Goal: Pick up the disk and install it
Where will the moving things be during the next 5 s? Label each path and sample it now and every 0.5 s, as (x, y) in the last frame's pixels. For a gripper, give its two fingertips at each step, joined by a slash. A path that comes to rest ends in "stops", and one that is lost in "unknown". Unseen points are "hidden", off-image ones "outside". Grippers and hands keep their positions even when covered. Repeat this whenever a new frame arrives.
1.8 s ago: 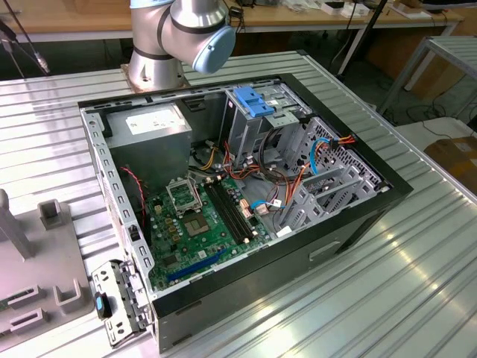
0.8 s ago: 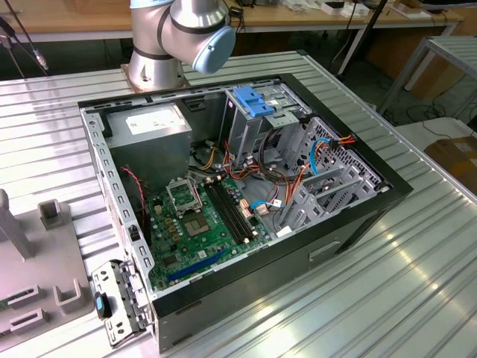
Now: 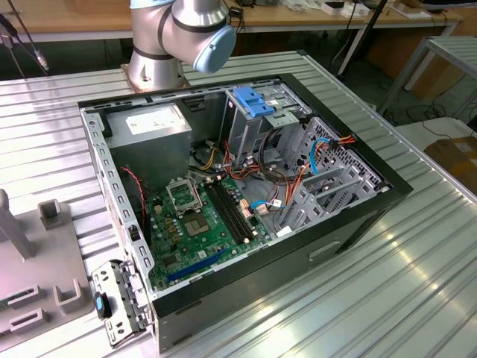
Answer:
hard disk in blue caddy: hidden hidden hidden hidden (3, 60) (16, 50) (30, 46) (45, 45) (64, 45) (79, 45) (90, 45)
gripper: outside outside outside outside outside outside outside outside/(1, 19) (22, 5)/(26, 19) (44, 6)/(48, 20) (56, 8)/(61, 21)

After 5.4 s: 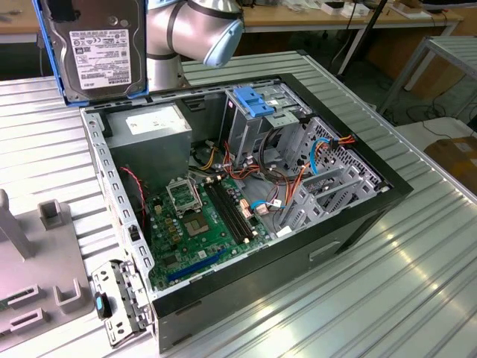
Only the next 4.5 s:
hard disk in blue caddy: (96, 45) (111, 45) (126, 47) (142, 51) (163, 54) (184, 57) (204, 60) (211, 73) (217, 83) (222, 89)
gripper: (64, 9)/(70, 22) (83, 11)/(89, 23) (92, 17)/(99, 29) (112, 21)/(119, 33) (154, 23)/(162, 34) (176, 26)/(185, 37) (183, 37)/(192, 49) (190, 50)/(199, 63) (196, 60)/(206, 73) (198, 64)/(208, 77)

